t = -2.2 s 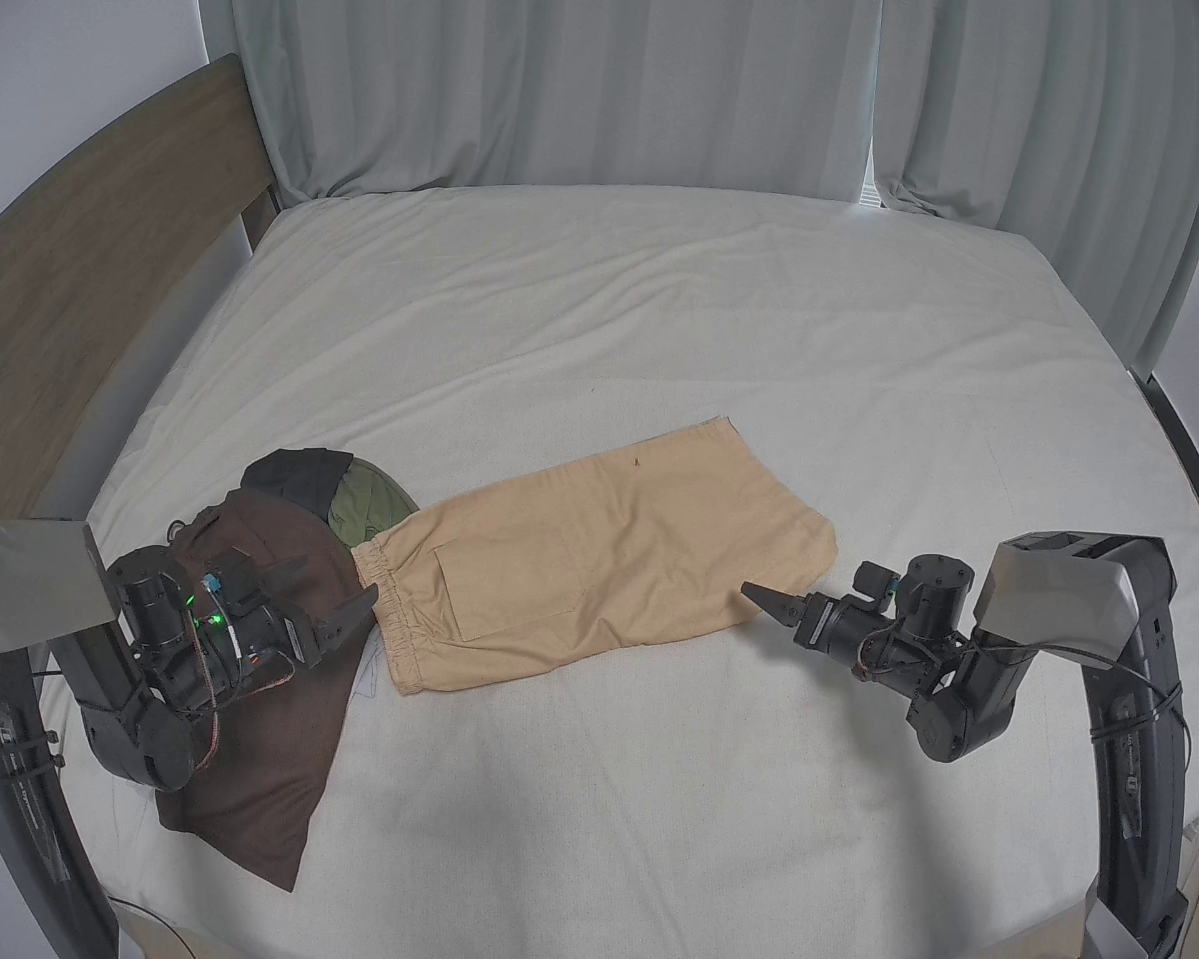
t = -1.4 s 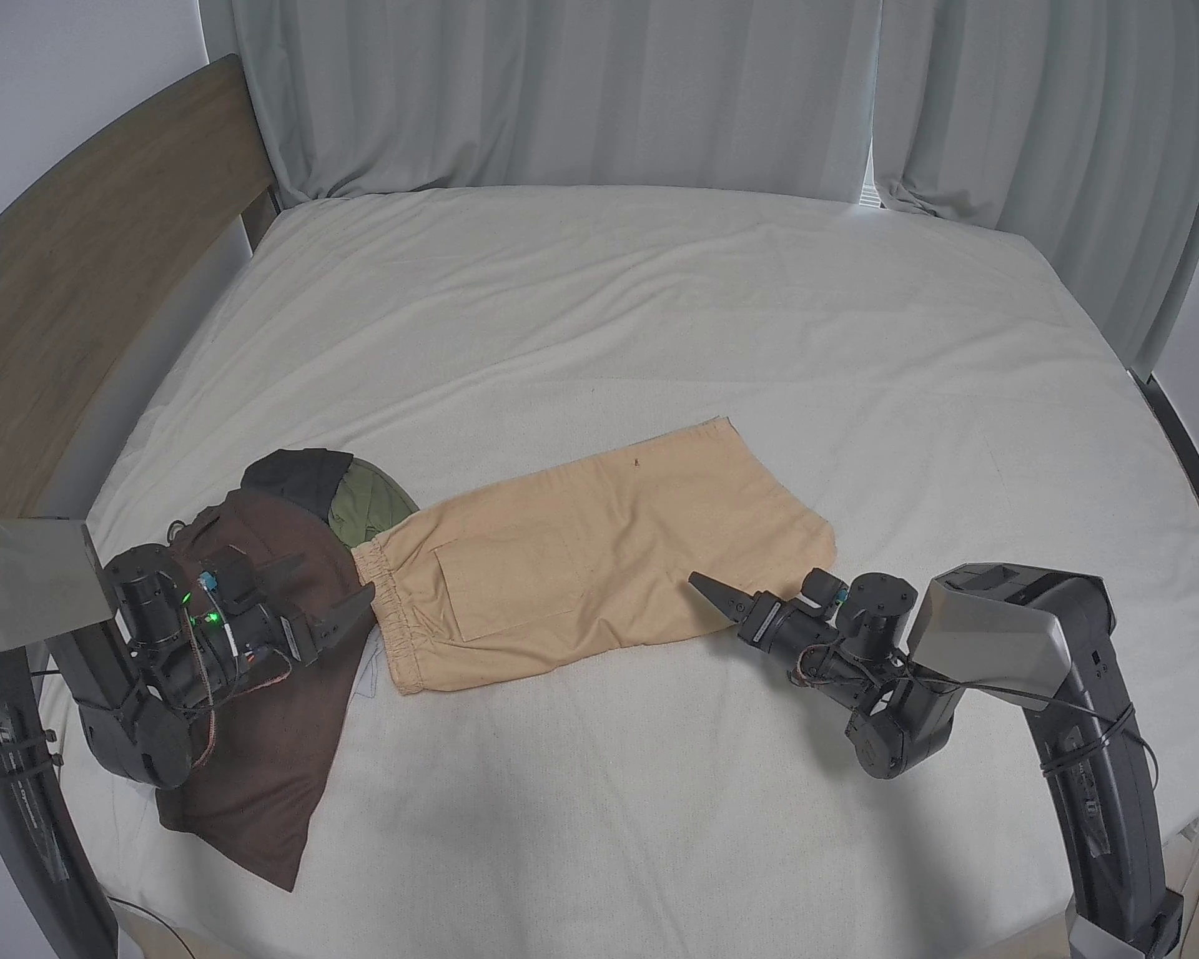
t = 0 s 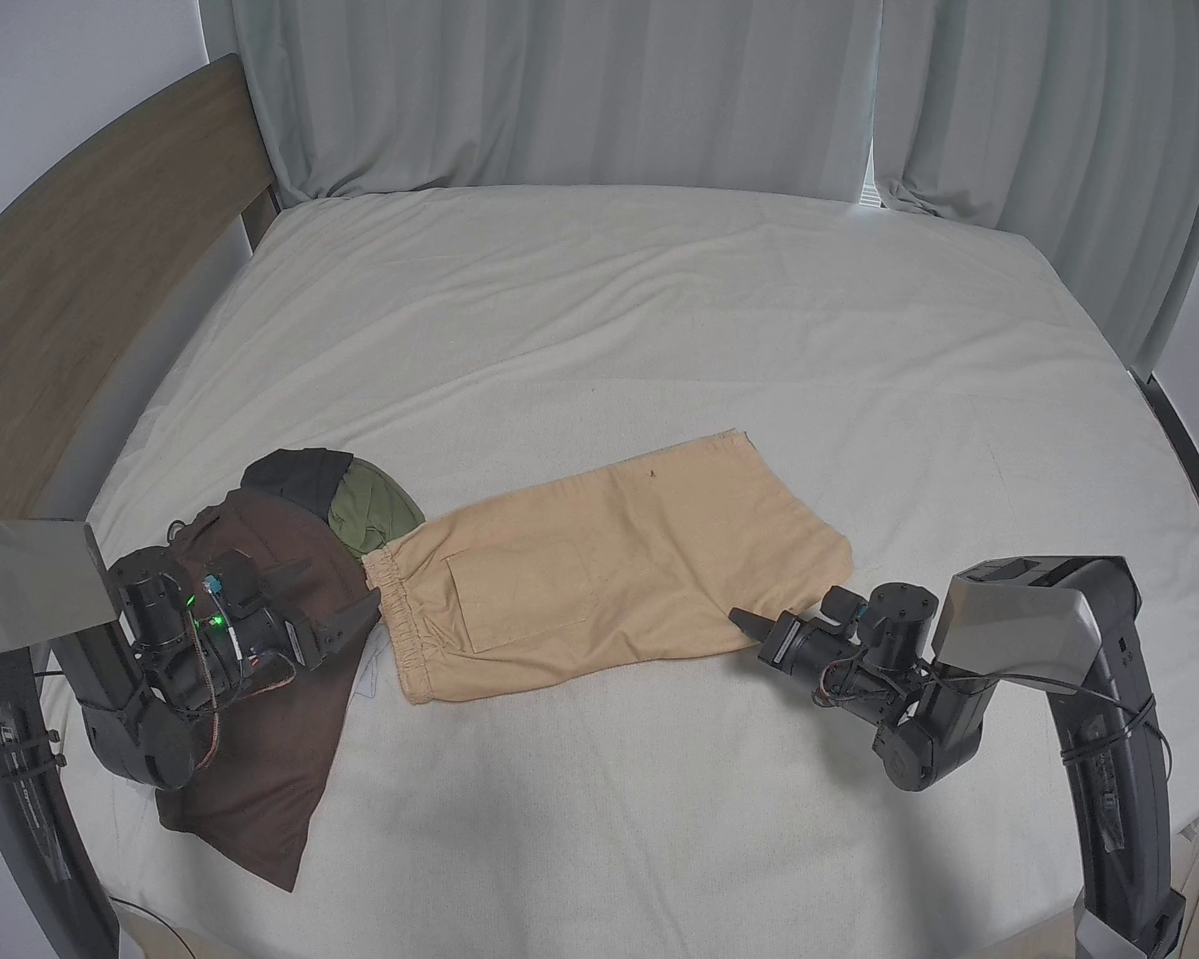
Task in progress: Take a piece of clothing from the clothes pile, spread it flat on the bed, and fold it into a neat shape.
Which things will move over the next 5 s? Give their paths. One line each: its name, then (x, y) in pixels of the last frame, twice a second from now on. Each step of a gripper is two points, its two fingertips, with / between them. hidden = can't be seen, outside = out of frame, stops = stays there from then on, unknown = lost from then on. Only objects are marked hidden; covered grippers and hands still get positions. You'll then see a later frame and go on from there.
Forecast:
tan cargo shorts: (614, 568) (652, 611) (678, 642) (687, 655) (695, 668) stops
robot's left gripper: (309, 559)/(373, 592) (312, 562)/(376, 594) (318, 560)/(379, 593) (338, 553)/(391, 591) (338, 546)/(391, 581) (339, 551)/(391, 586) (349, 574)/(400, 611) (376, 618)/(426, 656) (404, 661)/(452, 697) (421, 699)/(469, 732) (445, 714)/(493, 740)
robot's right gripper: (737, 608)/(739, 609) (771, 653)/(774, 654) (818, 723)/(822, 724) (823, 739)/(834, 739) (784, 810)/(844, 799) (758, 786)/(817, 763) (781, 637)/(828, 639) (835, 584)/(874, 594) stops

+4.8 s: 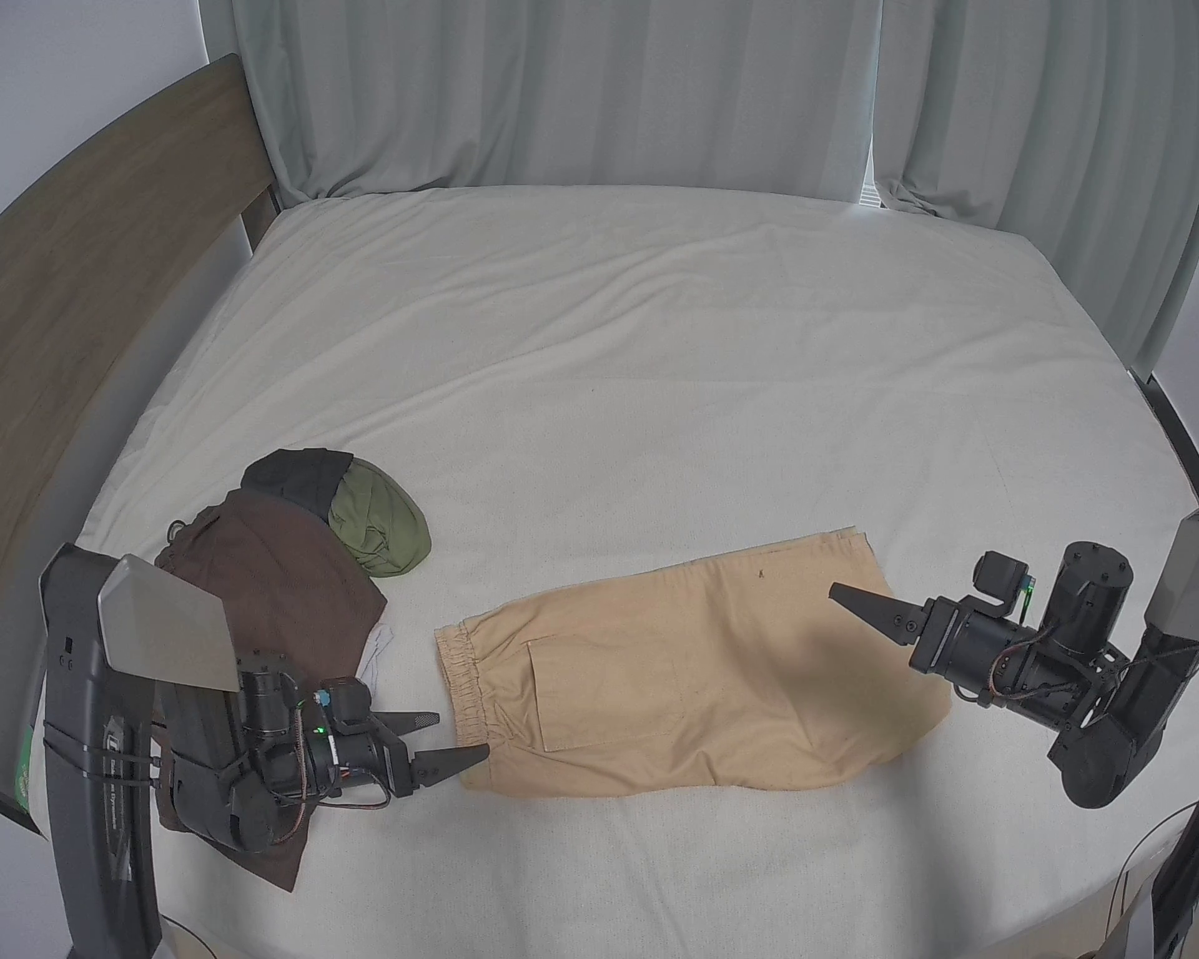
tan cargo shorts: (697, 671) (697, 671) (694, 672) (692, 674) (689, 676) (682, 680) (652, 686) (624, 690) (586, 696) (575, 700) (586, 699)
robot's left gripper: (437, 715)/(484, 747) (463, 713)/(514, 730) (486, 710)/(541, 715) (482, 712)/(536, 716) (491, 734)/(499, 734) (482, 730)/(489, 730) (446, 713)/(452, 713) (415, 703)/(421, 703) (370, 702)/(375, 703) (354, 697)/(359, 698) (410, 698)/(416, 700)
robot's right gripper: (837, 585)/(876, 594) (837, 585)/(876, 595) (838, 585)/(877, 594) (837, 586)/(876, 595) (837, 587)/(876, 597) (838, 588)/(877, 597) (835, 594)/(875, 603) (832, 602)/(872, 610) stops

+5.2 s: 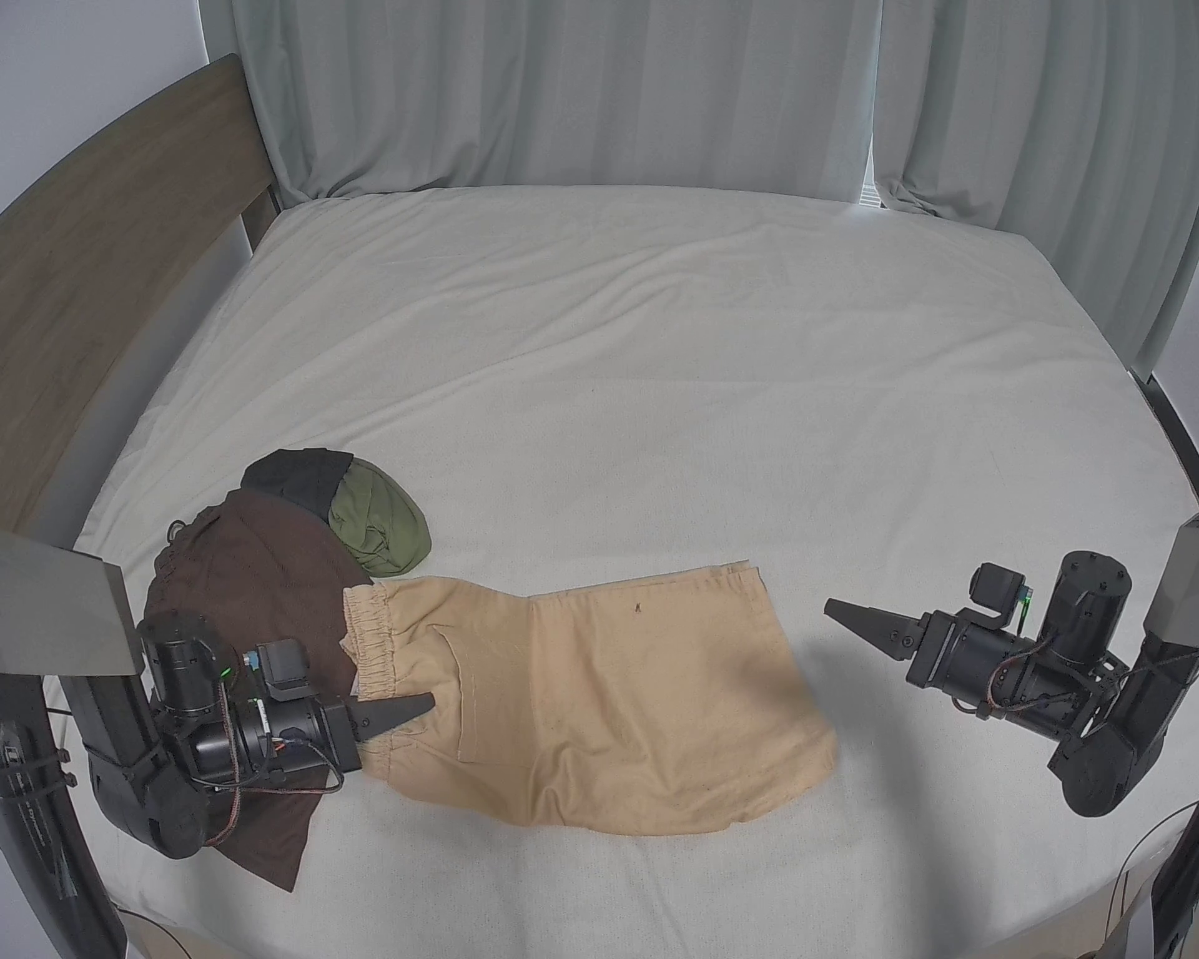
tan cargo shorts: (592, 699) (607, 697) (631, 693) (654, 695) (662, 696) (671, 698) (675, 699) stops
robot's left gripper: (425, 697)/(430, 700) (463, 683)/(469, 685) (519, 656)/(526, 657) (571, 669)/(578, 670) (614, 672)/(620, 673) (650, 679)/(656, 679) (680, 683)/(687, 683) (667, 689)/(710, 690) (635, 664)/(691, 672) (535, 614)/(592, 629) (429, 576)/(482, 603)
robot's right gripper: (832, 601)/(872, 608) (848, 588)/(886, 597) (865, 571)/(901, 582) (874, 561)/(909, 572) (889, 546)/(922, 560) (891, 544)/(924, 558) (894, 540)/(927, 554) (894, 539)/(927, 553) (892, 542)/(925, 556) (883, 554)/(917, 564) (866, 577)/(902, 583)

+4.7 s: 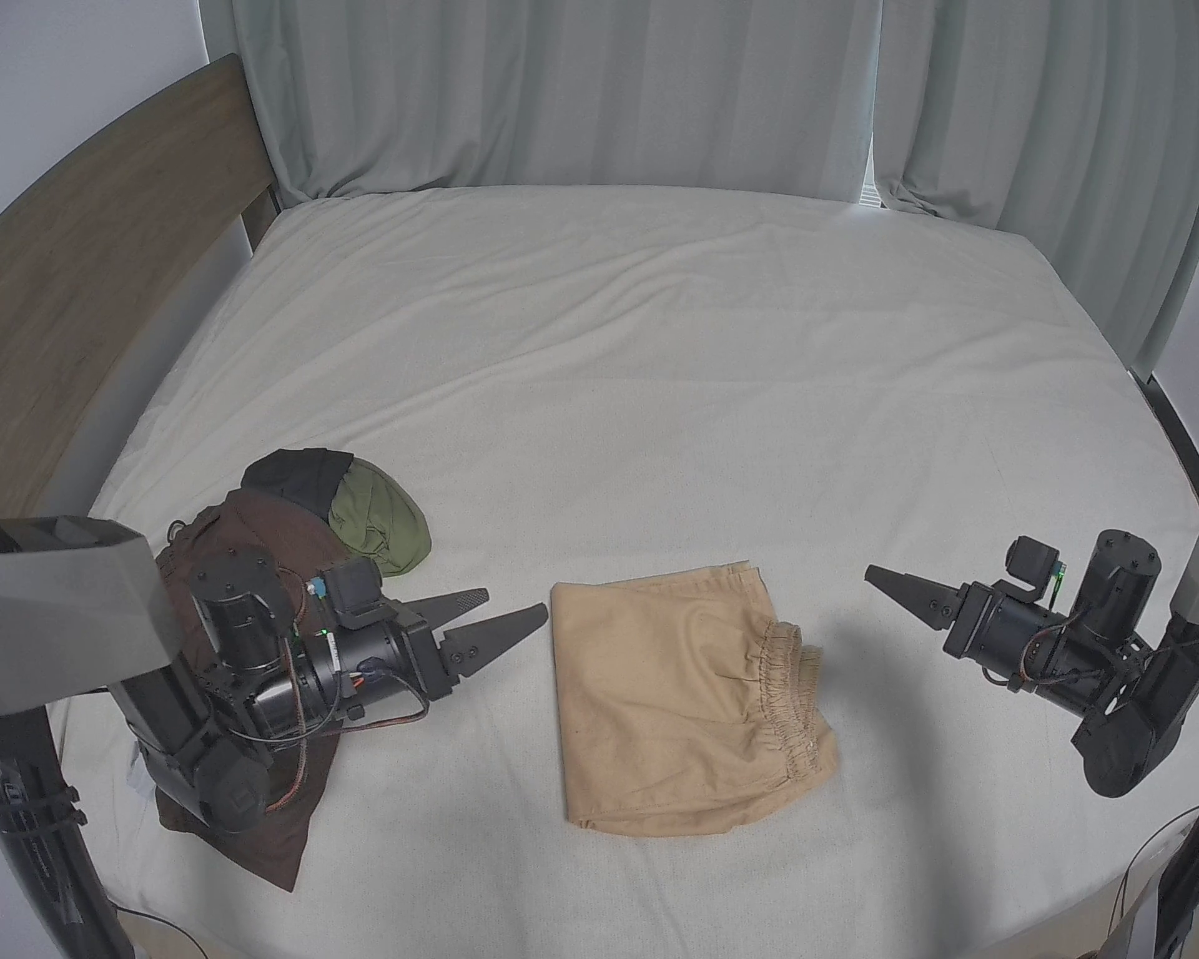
robot's left gripper: (486, 593)/(543, 612) (383, 569)/(431, 605) (298, 574)/(343, 639) (294, 573)/(344, 657) (297, 580)/(346, 666) (301, 589)/(349, 675) (303, 594)/(351, 680) (307, 603)/(354, 690) (308, 605)/(356, 692) (314, 614)/(361, 702) (314, 614)/(361, 702)
robot's right gripper: (874, 566)/(909, 574) (863, 581)/(899, 586) (845, 609)/(884, 604) (844, 629)/(884, 623) (826, 677)/(872, 668) (810, 723)/(858, 715) (794, 746)/(843, 738) (757, 753)/(807, 743) (745, 744)/(795, 731) (752, 739)/(802, 726) (742, 752)/(791, 739)

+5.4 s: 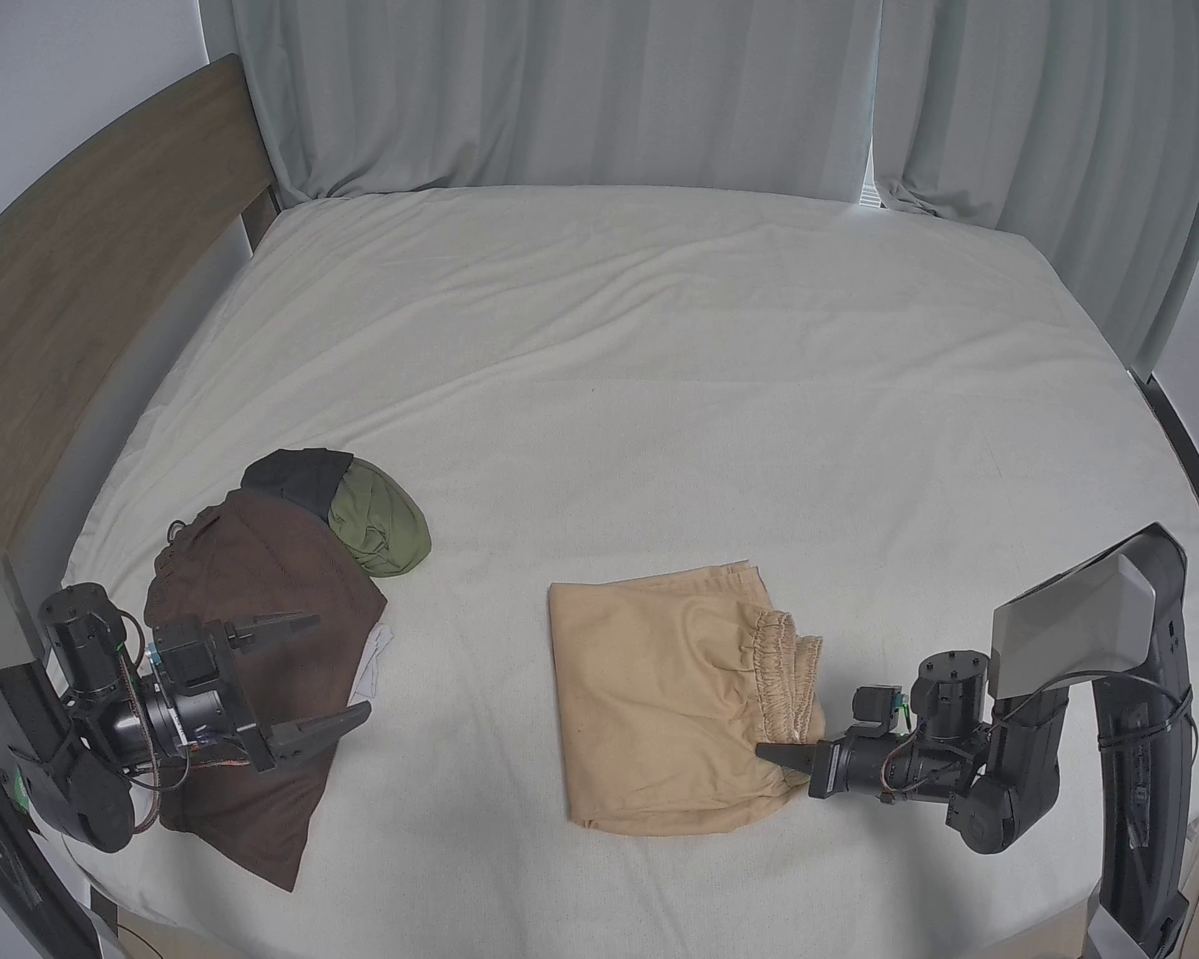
tan cargo shorts: (682, 701) (682, 701) (682, 696) (685, 690) (686, 688) (686, 680) (684, 654) (672, 608) (658, 558) (650, 508) (655, 476)
robot's right gripper: (763, 743)/(771, 741) (762, 749)/(773, 745) (753, 731)/(764, 725) (751, 713)/(762, 705) (742, 699)/(753, 690) (738, 673)/(748, 663) (730, 633)/(740, 624) (716, 584)/(727, 577) (709, 508)/(718, 504) (702, 453)/(710, 451) (698, 423)/(707, 422)

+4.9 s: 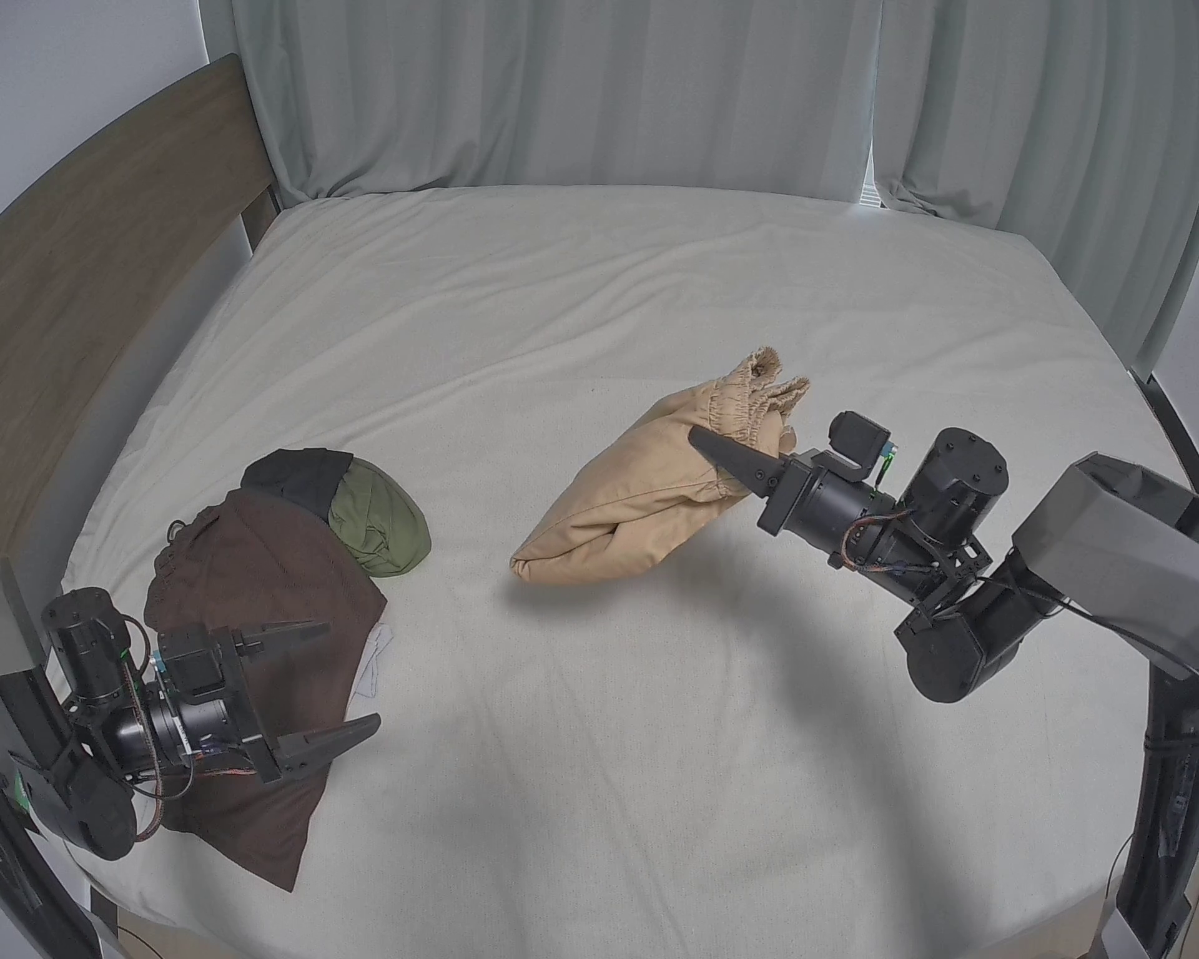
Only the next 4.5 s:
tan cargo shorts: (654, 476) (658, 478) (661, 470) (657, 443) (653, 415) (648, 388) (660, 465) (670, 495) (675, 500) (679, 503)
robot's left gripper: (326, 625)/(372, 716) (331, 634)/(376, 726) (335, 640)/(380, 731) (337, 643)/(382, 733) (341, 650)/(385, 739) (341, 652)/(386, 741) stops
robot's right gripper: (698, 429)/(707, 427) (696, 436)/(705, 435) (699, 425)/(708, 425) (699, 380)/(708, 381) (695, 339)/(704, 341) (683, 338)/(693, 340) (695, 453)/(704, 454) (729, 498)/(738, 498) (716, 508)/(748, 508) (711, 580)/(753, 577)

